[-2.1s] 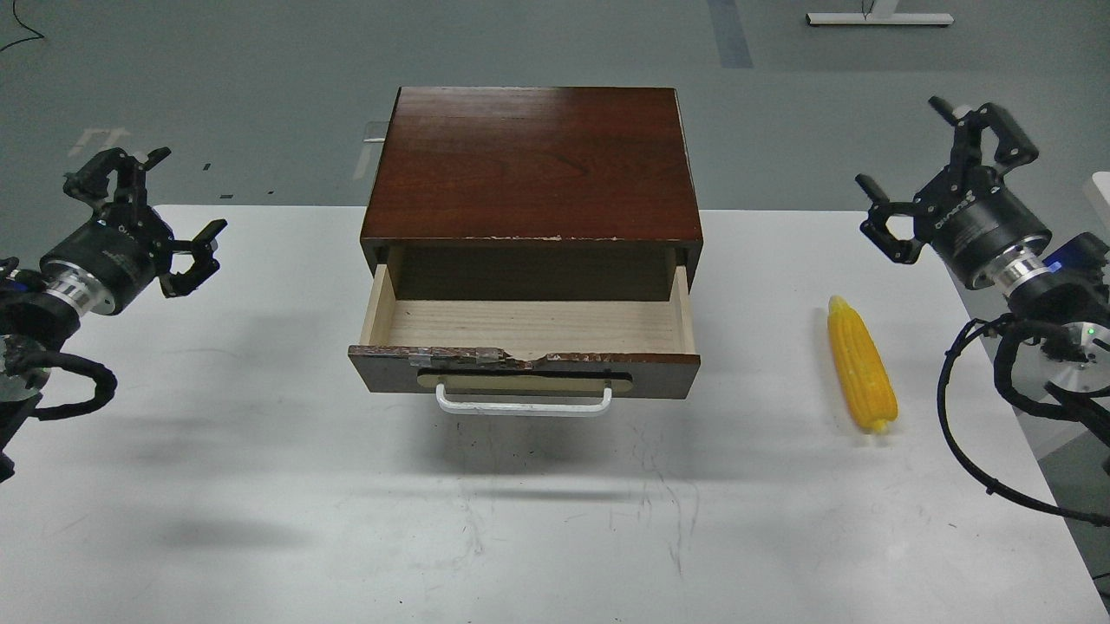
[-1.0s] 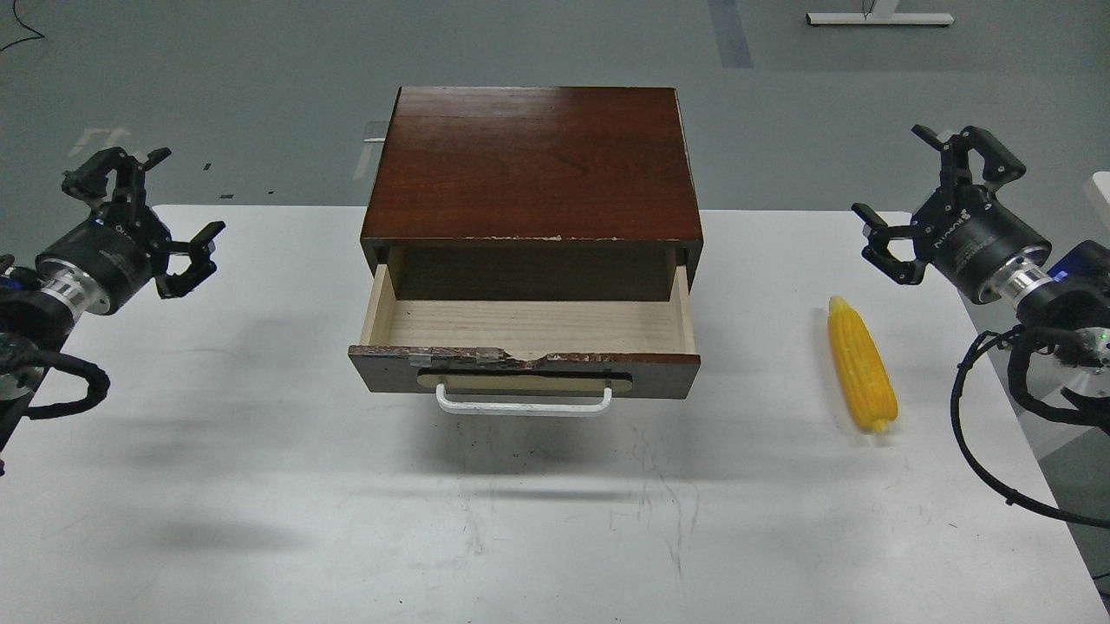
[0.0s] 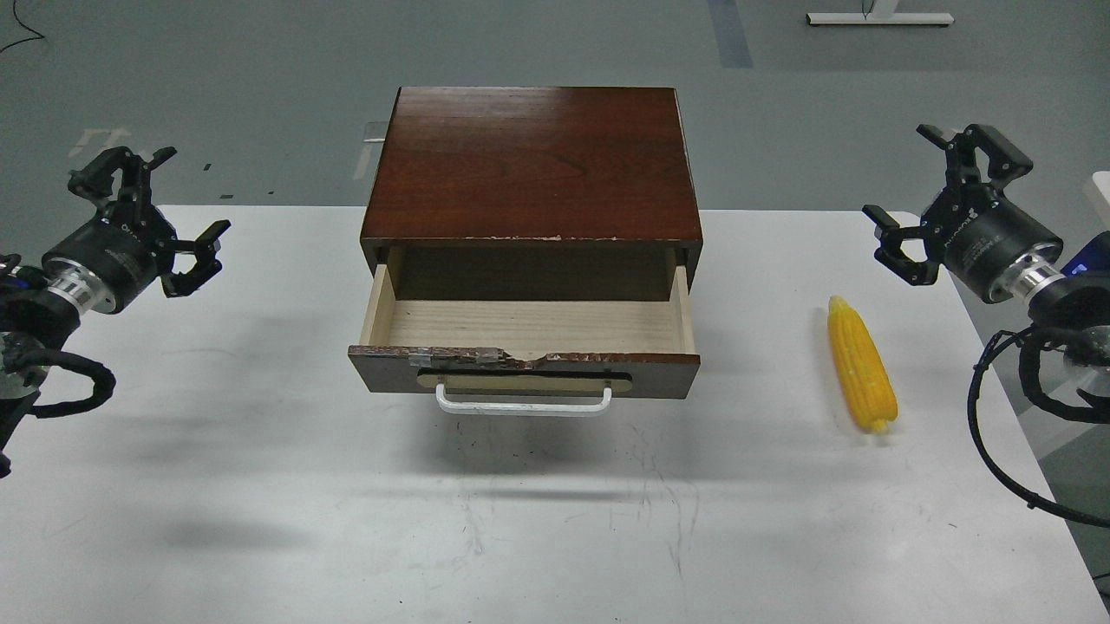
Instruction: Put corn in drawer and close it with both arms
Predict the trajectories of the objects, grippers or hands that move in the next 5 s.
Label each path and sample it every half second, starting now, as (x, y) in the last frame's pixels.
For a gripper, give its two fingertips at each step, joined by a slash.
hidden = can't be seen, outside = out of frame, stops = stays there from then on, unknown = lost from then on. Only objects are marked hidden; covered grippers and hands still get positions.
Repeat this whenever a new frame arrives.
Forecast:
yellow corn cob: (862, 366) (862, 366) (862, 366) (856, 359) (848, 349) (769, 229) (549, 192) (501, 258) (493, 314) (487, 329) (484, 329)
robot's left gripper: (158, 139)/(213, 205) (163, 144)/(217, 210) (189, 158)/(241, 222) (173, 151)/(228, 215) (156, 151)/(214, 214) (155, 152)/(213, 215) (129, 148)/(188, 212) (123, 158)/(182, 222) stops
robot's right gripper: (931, 117)/(877, 191) (897, 166)/(927, 209) (863, 309)/(924, 322) (824, 336)/(878, 343) (832, 351)/(832, 351) (790, 166)/(790, 166) (559, 186)/(559, 186) (504, 283)/(509, 221) (524, 300)/(533, 218) outside outside/(809, 48)

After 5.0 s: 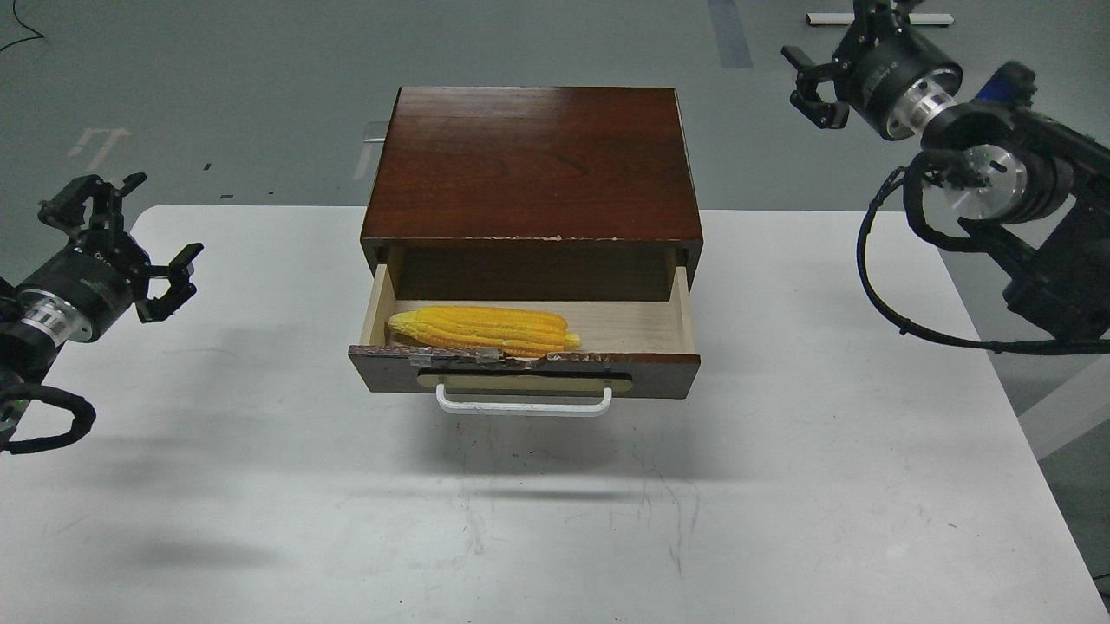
robot's left gripper: (128, 166)/(185, 229) (83, 60)/(124, 136) (334, 213)/(326, 249) (381, 300)/(381, 300) (383, 327)/(383, 327) (458, 479)/(458, 479) (489, 481)/(489, 481) (506, 416)/(506, 416) (515, 423)/(515, 423) (522, 409)/(522, 409) (534, 393)/(534, 393)
robot's right gripper: outside/(795, 31) (928, 90)/(869, 154) (963, 105)/(904, 169) (982, 120)/(924, 184) (959, 145)/(909, 208) (973, 157)/(927, 220) (971, 165)/(927, 228) (965, 176)/(924, 238) (967, 183)/(926, 244) stops

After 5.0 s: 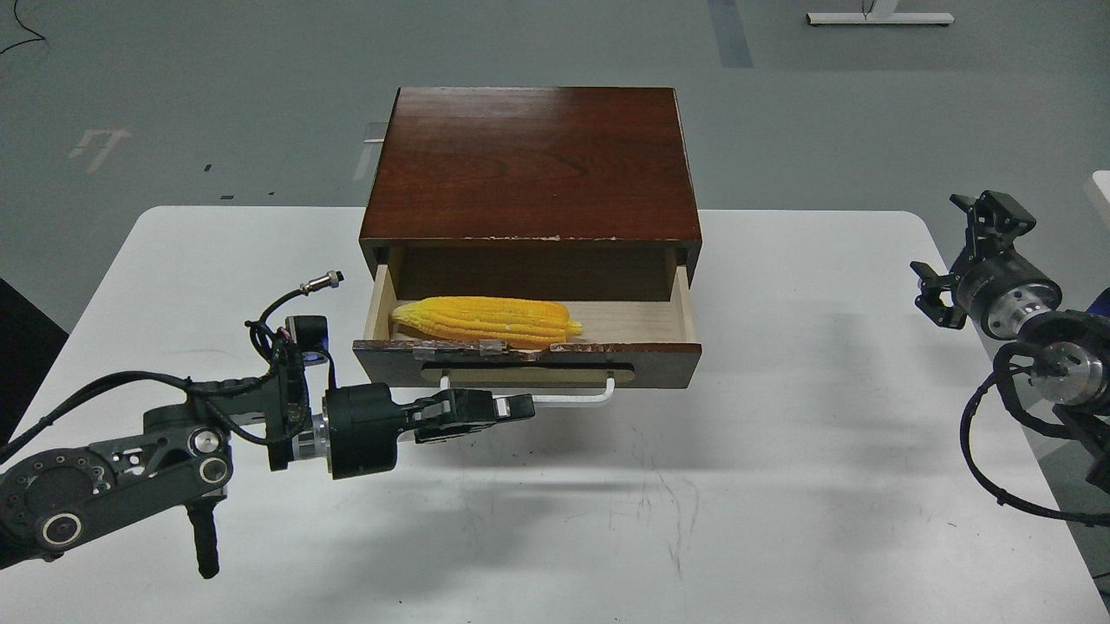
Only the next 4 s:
yellow corn cob: (486, 319) (486, 318) (487, 307) (490, 286) (494, 270) (496, 257) hidden hidden hidden
wooden drawer with white handle: (527, 324) (527, 322) (528, 311) (530, 292) (531, 277) (531, 263) (531, 249) stops
robot's left gripper: (534, 393)/(534, 393) (529, 405)/(529, 405) (519, 384)/(519, 384) (522, 366)/(522, 366) (537, 343)/(537, 343) (552, 319)/(552, 319) (556, 300)/(556, 300) (556, 294)/(556, 294) (533, 288)/(507, 308)

